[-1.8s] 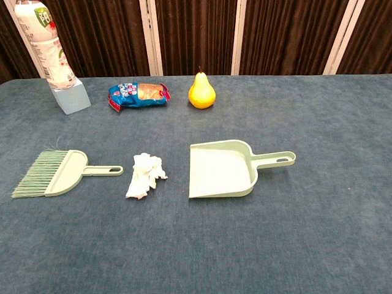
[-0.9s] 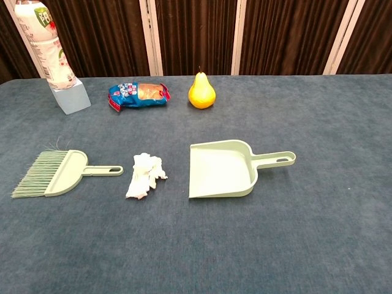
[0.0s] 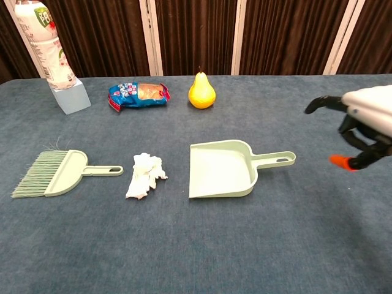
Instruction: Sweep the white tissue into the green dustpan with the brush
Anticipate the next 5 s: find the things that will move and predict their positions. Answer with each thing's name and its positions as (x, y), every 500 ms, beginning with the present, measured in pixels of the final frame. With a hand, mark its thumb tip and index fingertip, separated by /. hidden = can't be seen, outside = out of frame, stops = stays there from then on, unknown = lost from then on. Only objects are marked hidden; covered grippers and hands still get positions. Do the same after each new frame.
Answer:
left robot hand: outside outside outside outside outside outside outside (45, 131)/(57, 101) (78, 152)/(85, 134) (93, 170)/(100, 155) (100, 178)/(103, 165)
right robot hand: (331, 159)/(306, 112) (307, 167)/(290, 132) (290, 173)/(279, 147) (281, 175)/(274, 155) (275, 170)/(269, 154) (276, 167)/(269, 152) (277, 163)/(270, 148) (279, 159)/(272, 145) (281, 159)/(273, 145) (283, 161)/(275, 147) (283, 162)/(275, 147)

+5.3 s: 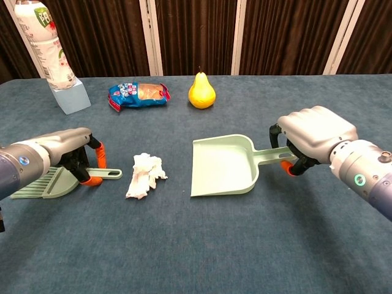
green dustpan: (231, 165) (233, 167) (228, 173) (225, 174) (227, 171) (229, 172) (232, 171) (232, 172) (232, 173) (234, 173) (236, 173)
green hand brush: (59, 175) (83, 162) (116, 154) (146, 154) (181, 151) (219, 134) (208, 110) (176, 99) (173, 131) (209, 136) (223, 110)
crumpled white tissue: (146, 175) (146, 175) (146, 175) (152, 174) (172, 170) (193, 168) (200, 170) (200, 170) (202, 171) (217, 171) (236, 170)
left robot hand: (101, 180)/(102, 168) (118, 158)/(118, 145) (141, 141)/(140, 126) (169, 135)/(167, 121) (208, 128)/(205, 114) (238, 107)/(232, 93) (217, 83)/(213, 69) (182, 75)/(182, 61) (182, 111)/(181, 96) (223, 115)/(218, 100) (233, 84)/(227, 70)
right robot hand: (282, 163)/(275, 148) (285, 163)/(277, 148) (282, 169)/(274, 155) (279, 168)/(271, 154) (280, 166)/(271, 151) (282, 166)/(274, 152) (285, 168)/(277, 153) (286, 169)/(278, 155) (285, 170)/(277, 155) (288, 169)/(280, 154) (289, 169)/(281, 154)

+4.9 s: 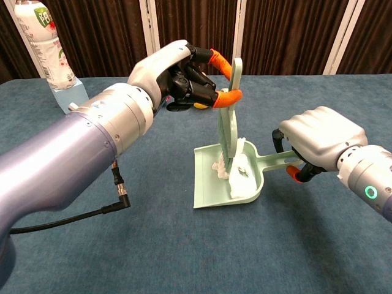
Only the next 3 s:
green hand brush: (230, 119) (197, 72) (146, 46) (91, 73) (36, 114) (82, 149) (92, 157)
left robot hand: (241, 94)/(234, 80) (204, 45)/(201, 29) (146, 16)/(143, 2) (94, 53)/(94, 39) (30, 92)/(32, 79) (52, 115)/(69, 63) (54, 99)/(72, 25)
right robot hand: (288, 168)/(281, 153) (292, 173)/(283, 157) (293, 161)/(266, 119) (301, 151)/(274, 107) (306, 151)/(279, 108) (310, 149)/(283, 105) (323, 135)/(295, 89)

